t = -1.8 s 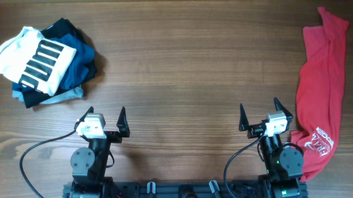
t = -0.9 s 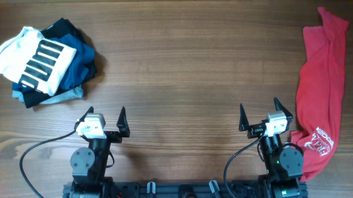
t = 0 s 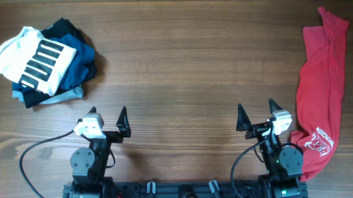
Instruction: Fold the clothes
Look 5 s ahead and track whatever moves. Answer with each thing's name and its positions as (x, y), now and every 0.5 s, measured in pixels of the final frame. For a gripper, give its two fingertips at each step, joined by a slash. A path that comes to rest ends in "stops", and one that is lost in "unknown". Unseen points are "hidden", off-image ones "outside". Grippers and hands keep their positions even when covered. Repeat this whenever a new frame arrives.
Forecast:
robot's left gripper: (96, 109)/(124, 109) (99, 105)/(126, 103) (99, 96)/(127, 90) (102, 96)/(129, 90) (102, 96)/(129, 90) (102, 96)/(129, 90) (102, 97)/(129, 90) (102, 96)/(129, 90) (102, 97)/(129, 91) stops
robot's right gripper: (240, 105)/(268, 100) (244, 96)/(272, 96) (238, 83)/(266, 85) (279, 95)/(303, 109) (291, 102)/(311, 119) (293, 105)/(305, 115) (296, 110)/(296, 110) (287, 58)/(288, 58) (281, 88)/(291, 94) (296, 102)/(299, 105) (299, 103)/(299, 103)

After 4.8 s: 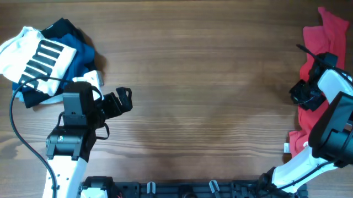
red t-shirt: (320, 97) (320, 97) (320, 97) (320, 97) (320, 97) (310, 94) (266, 80) (222, 67) (213, 64) stops
robot's left gripper: (104, 99)/(130, 92) (104, 99)/(130, 92) (104, 99)/(130, 92) (104, 99)/(130, 92) (104, 99)/(130, 92) (104, 99)/(130, 92) (104, 99)/(130, 92) (104, 96)/(130, 89) (126, 72)/(150, 70) (150, 64)/(168, 59) (151, 67)/(168, 61)
robot's right gripper: (297, 103)/(300, 106) (302, 99)/(303, 99) (300, 95)/(310, 101) (298, 97)/(309, 105) (298, 99)/(305, 104) (299, 104)/(300, 104) (254, 30)/(254, 30) (257, 56)/(258, 56) (265, 61)/(278, 65) (265, 68)/(278, 72) (265, 68)/(278, 72)

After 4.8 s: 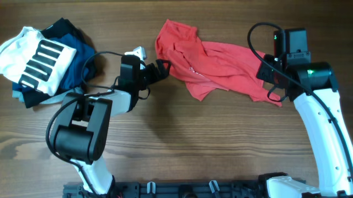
red t-shirt: (213, 64) (213, 64) (213, 64) (213, 65) (212, 65) (212, 65) (212, 66) (198, 73) (152, 91) stops
robot's left gripper: (150, 68)/(168, 62) (160, 68)/(172, 66) (164, 69)/(164, 69) (135, 58)/(135, 58) (129, 63)/(143, 59) (155, 71)/(170, 68) (165, 69)/(165, 69) (144, 66)/(144, 66) (116, 67)/(116, 67) stops
robot's right gripper: (265, 68)/(278, 72) (265, 68)/(278, 72) (265, 68)/(278, 73) (265, 68)/(278, 73) (262, 69)/(275, 73) (262, 70)/(275, 74) (262, 70)/(275, 74) (258, 69)/(272, 73) (231, 75)/(246, 74) (205, 92)/(218, 89) (211, 97)/(211, 97)

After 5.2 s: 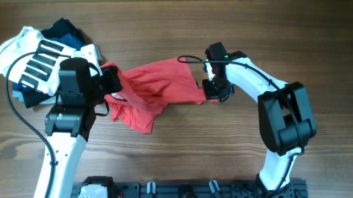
red t-shirt: (152, 91) (167, 75) (188, 69) (192, 54) (193, 38) (194, 60) (196, 76) (194, 78) stops
robot's left gripper: (116, 69)/(116, 69) (94, 53)/(94, 53) (87, 47)/(87, 47) (98, 12)/(98, 12) outside (126, 82)/(126, 82) (127, 133)/(139, 131) (125, 112)/(145, 108) (121, 119)/(140, 114) (125, 119)/(137, 115) (126, 119)/(136, 116)
robot's right gripper: (212, 97)/(213, 97) (296, 39)/(296, 39) (332, 47)/(332, 47) (309, 21)/(309, 21) (333, 6)/(333, 6) (287, 82)/(287, 82) (296, 99)/(296, 99) stops

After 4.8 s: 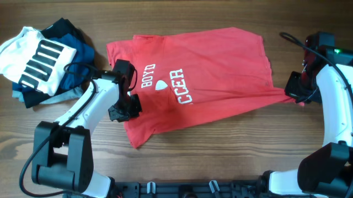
robot's left gripper: (128, 118)/(134, 116) (127, 121)/(135, 119) (133, 111)/(133, 111) (108, 79)/(108, 79) (84, 68)/(84, 68) (119, 76)/(129, 72) (149, 88)/(157, 85) (146, 91)/(155, 88) (153, 94)/(162, 91) (153, 94)/(162, 91) (153, 95)/(159, 93)
robot's right gripper: (298, 99)/(298, 99) (298, 99)/(298, 99) (298, 99)/(298, 99) (295, 94)/(295, 94) (313, 72)/(313, 73) (303, 77)/(303, 77) stops

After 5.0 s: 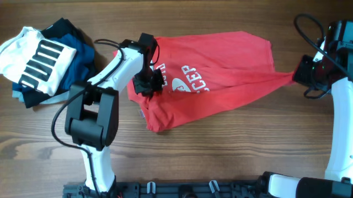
robot's left gripper: (153, 95)/(159, 93) (156, 90)/(156, 90) (138, 67)/(138, 67) (120, 66)/(120, 66) (126, 72)/(126, 72) (126, 73)/(126, 73) (124, 75)/(127, 74) (120, 72)/(132, 67) (131, 61)/(131, 61) (128, 59)/(135, 57) (129, 72)/(145, 67)

